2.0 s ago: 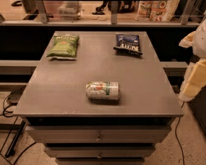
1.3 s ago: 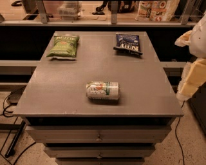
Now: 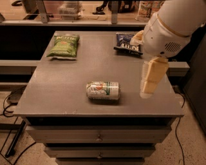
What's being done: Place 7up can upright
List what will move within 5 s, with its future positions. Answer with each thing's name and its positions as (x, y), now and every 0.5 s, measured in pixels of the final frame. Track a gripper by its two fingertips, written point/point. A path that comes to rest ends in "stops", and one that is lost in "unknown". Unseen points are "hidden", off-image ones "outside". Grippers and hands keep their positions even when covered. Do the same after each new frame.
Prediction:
silver and green 7up can: (103, 91) (103, 91) (103, 91) (103, 91) (103, 91) (103, 91) (103, 91) (103, 91) (103, 91) (100, 89) (102, 81)
white gripper with yellow fingers: (144, 96)/(131, 43) (122, 96)/(110, 45) (114, 97)/(105, 48) (114, 99)/(107, 50) (115, 101)/(109, 53) (116, 106)/(112, 59) (114, 109)/(112, 63) (111, 108)/(110, 71) (108, 101)/(108, 84) (105, 98)/(105, 81) (109, 92)/(108, 73)

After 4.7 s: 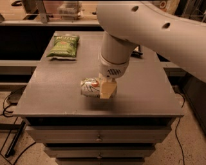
silver and green 7up can: (98, 88) (104, 78) (107, 71) (108, 67) (112, 73) (112, 74) (112, 75) (111, 75) (109, 78) (108, 81) (107, 83)
white gripper with yellow fingers: (104, 97)/(104, 80) (112, 89)/(110, 69) (114, 85)/(113, 63) (115, 82)/(113, 58) (116, 88)/(117, 64) (113, 90)/(116, 68) (110, 91)/(115, 70) (108, 91)/(114, 72) (106, 93)/(113, 74) (103, 95)/(111, 78) (102, 96)/(111, 80)

